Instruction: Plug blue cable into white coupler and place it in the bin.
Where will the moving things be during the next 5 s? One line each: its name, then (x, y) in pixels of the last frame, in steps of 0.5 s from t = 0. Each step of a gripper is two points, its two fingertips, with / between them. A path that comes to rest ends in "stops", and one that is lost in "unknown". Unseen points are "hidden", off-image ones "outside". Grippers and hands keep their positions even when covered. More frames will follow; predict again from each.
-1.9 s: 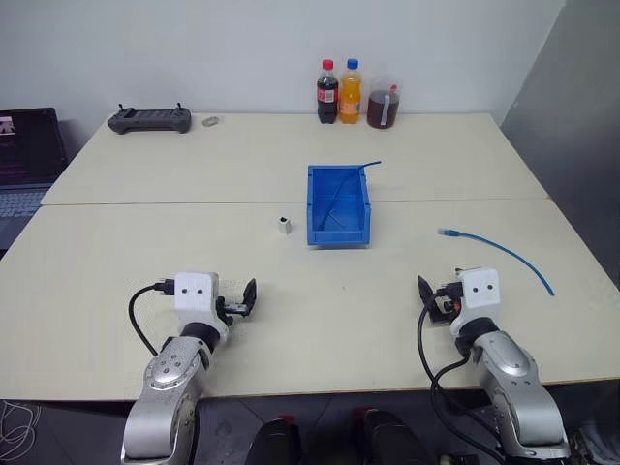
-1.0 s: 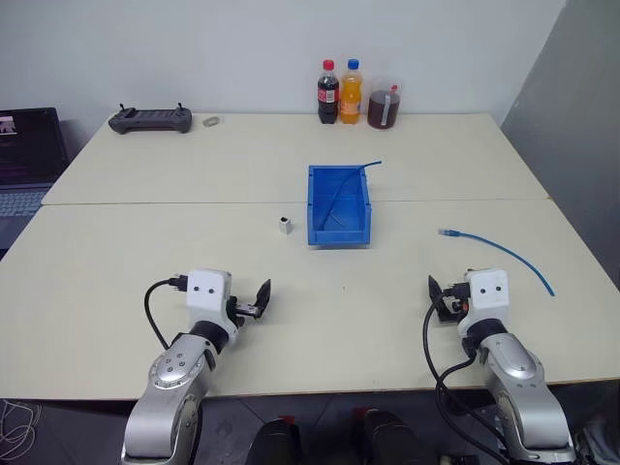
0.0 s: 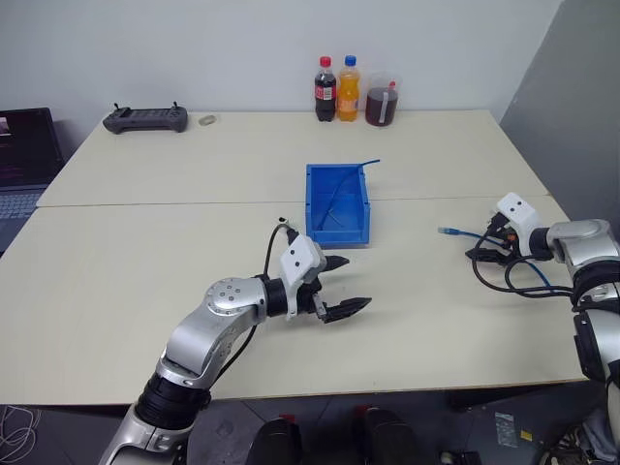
blue network cable: (503, 250) (497, 254) (449, 267) (386, 283) (348, 296) (332, 301) (332, 301) (328, 310) (418, 183) (445, 184) (441, 188)
left gripper: (350, 261)/(372, 298) (349, 259)/(369, 299) (331, 268)/(354, 311) (290, 291)/(319, 330) (259, 294)/(292, 327) (259, 291)/(278, 326) (268, 298)/(273, 321) (263, 312)/(265, 321) (342, 240)/(346, 245) (358, 246)/(362, 250) (357, 251)/(360, 255)
right gripper: (465, 254)/(487, 230) (476, 250)/(479, 245) (428, 258)/(430, 254) (370, 273)/(372, 262) (340, 285)/(344, 260) (347, 307)/(352, 274) (364, 310)/(374, 279) (368, 297)/(380, 269) (378, 262)/(387, 251) (351, 263)/(359, 253) (353, 259)/(361, 251)

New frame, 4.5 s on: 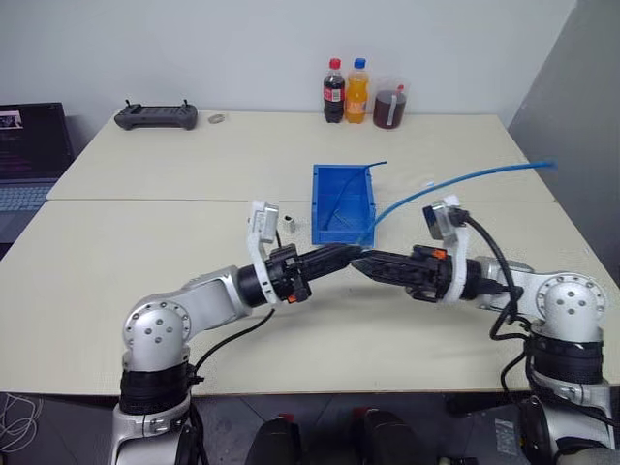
blue network cable: (445, 184) (441, 188) (438, 192) (435, 195) (435, 194) (440, 192) (445, 190) (451, 186) (455, 183) (462, 181) (463, 182)
left gripper: (358, 246)/(362, 250) (357, 251)/(360, 255) (355, 256)/(358, 260) (354, 261)/(356, 264) (356, 264)/(359, 268) (346, 268)/(353, 277) (329, 274)/(343, 292) (262, 265)/(300, 278) (257, 242)/(296, 253) (274, 222)/(307, 237) (282, 219)/(299, 227)
right gripper: (351, 263)/(359, 253) (353, 259)/(361, 251) (356, 256)/(363, 249) (358, 254)/(363, 248) (355, 255)/(358, 251) (358, 254)/(360, 251) (364, 251)/(366, 248) (370, 243)/(372, 240) (374, 238)/(376, 235) (379, 234)/(381, 231) (381, 234)/(382, 231)

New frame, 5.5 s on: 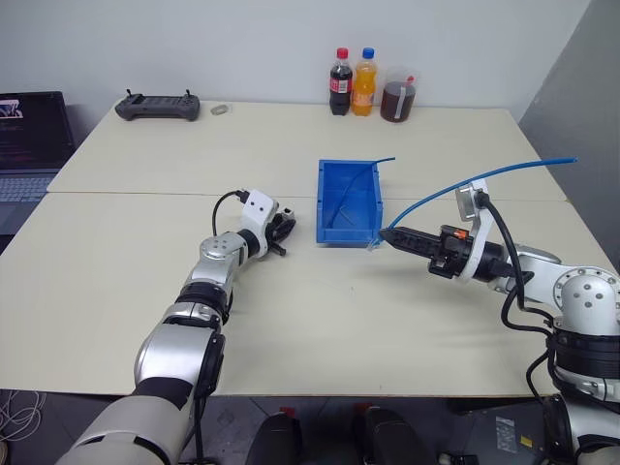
blue network cable: (461, 184) (445, 171) (406, 218) (381, 250) (379, 258) (377, 267) (372, 269) (370, 270) (369, 269) (397, 183) (376, 178)
white coupler: (288, 216) (290, 288) (310, 297) (325, 303) (325, 304) (325, 305) (322, 306) (321, 306) (322, 304) (334, 244) (345, 227)
left gripper: (282, 214)/(295, 221) (293, 285)/(297, 298) (313, 294)/(317, 309) (326, 300)/(330, 316) (327, 301)/(331, 316) (327, 302)/(331, 318) (324, 303)/(329, 319) (324, 301)/(329, 318) (325, 293)/(330, 317) (303, 262)/(321, 302) (298, 249)/(324, 280)
right gripper: (379, 233)/(381, 231) (353, 243)/(355, 239) (334, 271)/(335, 264) (320, 290)/(321, 282) (323, 297)/(324, 288) (322, 300)/(323, 291) (319, 301)/(320, 292) (318, 301)/(319, 293) (318, 301)/(319, 293) (339, 235)/(340, 231) (353, 201)/(355, 197)

